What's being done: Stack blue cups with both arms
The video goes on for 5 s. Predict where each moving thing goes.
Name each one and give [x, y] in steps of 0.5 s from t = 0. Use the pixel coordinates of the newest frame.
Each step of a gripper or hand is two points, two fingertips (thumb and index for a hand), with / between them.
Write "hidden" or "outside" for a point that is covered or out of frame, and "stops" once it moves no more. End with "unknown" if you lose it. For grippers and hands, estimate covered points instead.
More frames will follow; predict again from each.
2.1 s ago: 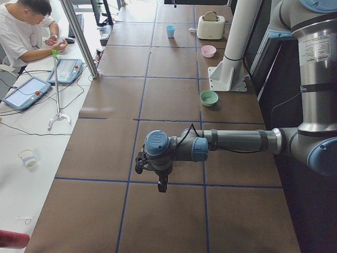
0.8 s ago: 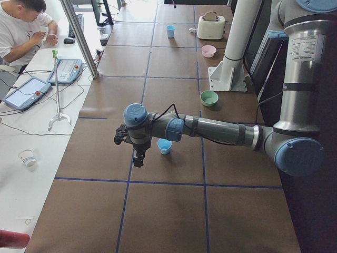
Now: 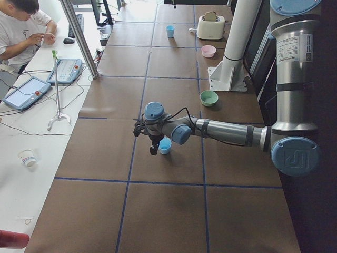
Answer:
light blue cup: [164, 147] [165, 147] [166, 147] [164, 140] [162, 119] [163, 88] [164, 75] [165, 72] [165, 72] hidden hidden
hand on the left: [42, 38]/[45, 35] [43, 39]/[46, 38] [44, 41]/[46, 42] [45, 42]/[47, 44] [43, 39]/[46, 41] [39, 32]/[42, 32] [24, 25]/[28, 23] [12, 19]/[15, 17] [8, 15]/[12, 16] [7, 16]/[11, 19] [7, 20]/[11, 23]
hand on the right: [52, 38]/[45, 37] [51, 39]/[45, 39] [50, 40]/[45, 40] [50, 41]/[45, 41] [48, 38]/[45, 38] [43, 28]/[43, 31] [29, 19]/[29, 18] [15, 13]/[14, 9] [7, 13]/[4, 11] [5, 17]/[2, 16] [6, 21]/[2, 19]
robot's left gripper: [156, 153]/[160, 139] [162, 158]/[165, 144] [166, 158]/[169, 148] [166, 149]/[166, 148] [156, 123]/[156, 123] [161, 87]/[161, 87] [164, 74]/[164, 74] [165, 76]/[165, 74] [163, 75]/[164, 68] [158, 89]/[163, 79] [148, 125]/[155, 112]

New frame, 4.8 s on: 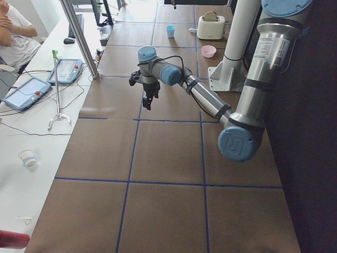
light blue cup: [170, 32] [170, 32] [170, 32] [170, 32] [170, 32] [170, 32] [168, 33] [165, 35] [163, 40] [164, 52] [164, 59]
hand on the left: [7, 19]/[12, 22] [6, 21]/[11, 24] [11, 17]/[16, 18] [17, 12]/[21, 11] [20, 16]/[25, 20] [18, 16]/[23, 20] [17, 16]/[21, 20] [15, 15]/[20, 19] [14, 14]/[19, 18] [14, 15]/[19, 19] [11, 17]/[16, 20]
hand on the right: [6, 21]/[3, 19] [6, 22]/[2, 20] [13, 18]/[10, 15] [20, 13]/[18, 10] [21, 20]/[17, 18] [17, 20]/[13, 17] [16, 19]/[11, 17] [14, 18]/[10, 16] [13, 18]/[8, 15] [12, 18]/[7, 16] [11, 19]/[6, 18]
robot's left gripper: [149, 112]/[156, 100] [156, 153]/[162, 137] [167, 179]/[170, 161] stops
robot's right gripper: [175, 8]/[173, 5] [175, 8]/[173, 5] [173, 10]/[171, 6] [169, 20]/[168, 16] [169, 26]/[168, 22] [171, 30]/[170, 25] [170, 30]/[170, 28] [168, 28]/[168, 28] [163, 37]/[163, 37] [165, 51]/[165, 51] [167, 60]/[167, 60]

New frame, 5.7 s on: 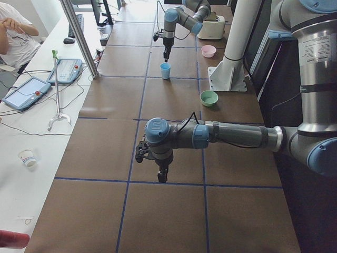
hand on the left: [7, 20]/[12, 22] [10, 16]/[17, 19] [13, 13]/[19, 15] [13, 11]/[19, 13] [13, 10]/[18, 12] [13, 10]/[17, 10] [15, 12]/[20, 14] [16, 13]/[22, 17] [17, 14]/[22, 17] [21, 17]/[26, 20] [27, 20]/[33, 23]
hand on the right: [9, 20]/[4, 22] [10, 16]/[5, 15] [14, 15]/[9, 13] [14, 14]/[10, 13] [15, 14]/[10, 13] [15, 14]/[11, 13] [15, 16]/[11, 15] [16, 17]/[11, 16] [17, 17]/[12, 16] [21, 19]/[16, 18] [27, 22]/[22, 21]
robot's right gripper: [166, 62]/[167, 59] [158, 50]/[160, 44] [157, 26]/[156, 21] [168, 10]/[166, 6] [177, 6]/[175, 2] [177, 6]/[175, 2] [177, 6]/[176, 2] stops

